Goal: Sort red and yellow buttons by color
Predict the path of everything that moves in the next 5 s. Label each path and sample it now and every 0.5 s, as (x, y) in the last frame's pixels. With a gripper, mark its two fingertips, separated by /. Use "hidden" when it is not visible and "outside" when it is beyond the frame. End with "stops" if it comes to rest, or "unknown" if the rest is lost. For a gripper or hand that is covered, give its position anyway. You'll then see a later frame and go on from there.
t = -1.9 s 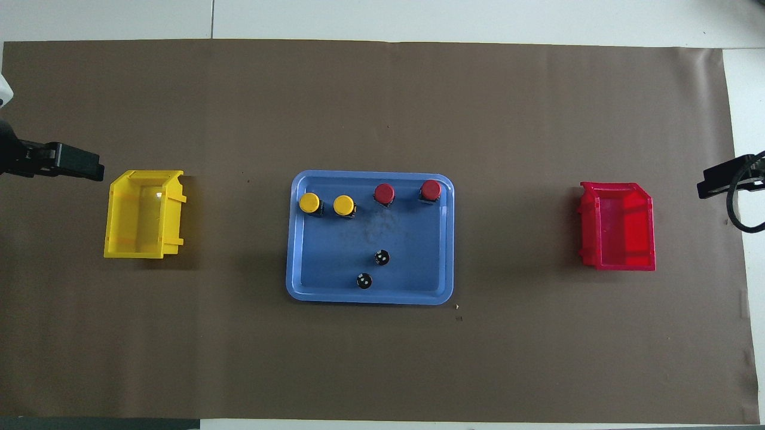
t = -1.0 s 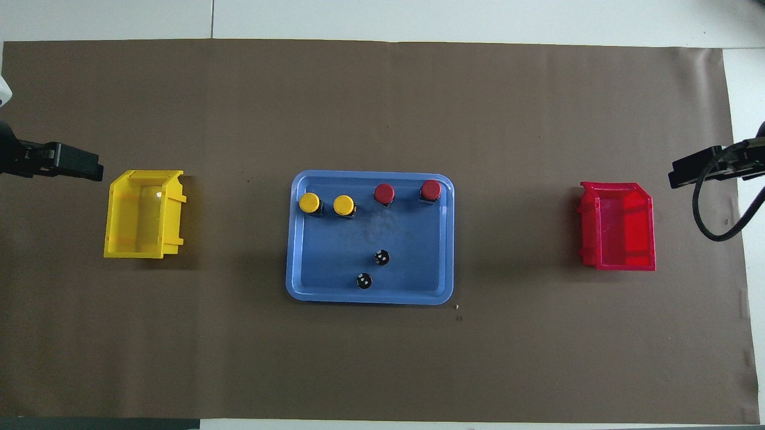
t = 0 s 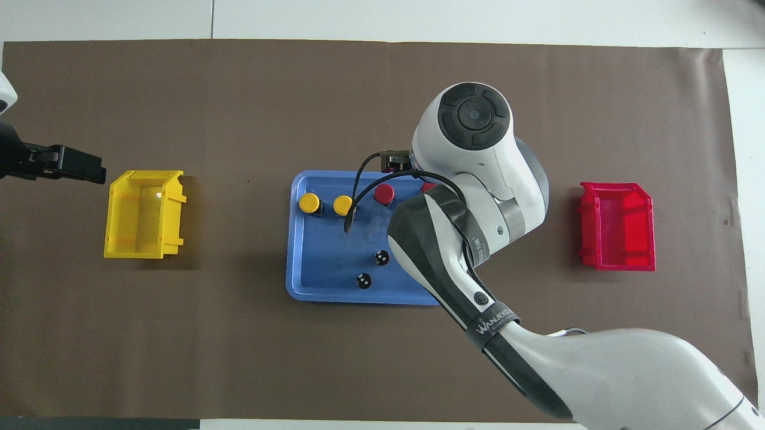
red push button: (430, 190) (430, 190) hidden (538, 166) (614, 185) hidden hidden (618, 242) stops
yellow push button: (311, 203) (311, 203) (311, 203) (311, 203) (311, 203) (311, 203) (311, 203) (303, 200) (169, 182) (119, 205) (140, 231)
robot's left gripper: (97, 174)/(32, 172) (86, 175)/(21, 174) (83, 175)/(17, 175) (157, 170)/(98, 171) (314, 201)/(275, 204) (318, 201)/(286, 204) (321, 202)/(294, 204) (310, 196)/(291, 198) (172, 175)/(149, 174) (119, 200)/(97, 200) (142, 228)/(122, 229)
robot's right gripper: (446, 168)/(398, 167) (452, 183)/(408, 182) (447, 189)/(413, 189) (479, 168)/(459, 169) (648, 190)/(626, 194) (643, 223)/(624, 228) (634, 232)/(616, 237) (634, 236)/(608, 243) (648, 196)/(600, 209) (451, 164)/(398, 164) (407, 173)/(361, 171)

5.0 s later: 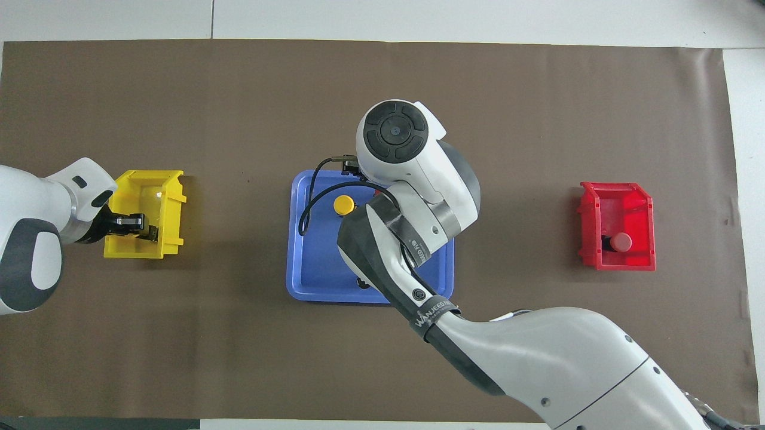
red push button: (384, 193) hidden hidden hidden (632, 176) (638, 189) (625, 203) (617, 204) stops
yellow push button: (344, 205) (344, 205) (344, 205) (344, 205) (344, 205) (344, 205) (344, 205) (341, 205) (209, 178) (134, 173) (134, 188)
robot's left gripper: (142, 227)/(122, 229) (145, 222)/(114, 224) (86, 172)/(26, 169) (128, 164)/(70, 156) (306, 177)/(258, 176) (356, 195)/(313, 194) (360, 201)/(323, 200) (351, 203)/(331, 203) (266, 175)/(244, 175) (118, 166)/(94, 166) (132, 182)/(111, 182)
robot's right gripper: (407, 173)/(361, 171) (408, 187)/(366, 185) (404, 190)/(370, 189) (402, 179)/(382, 178) (614, 152)/(590, 157) (656, 176)/(636, 182) (642, 193)/(622, 198) (630, 198)/(612, 203) (652, 190)/(612, 201) (751, 174)/(692, 189) outside/(708, 189)

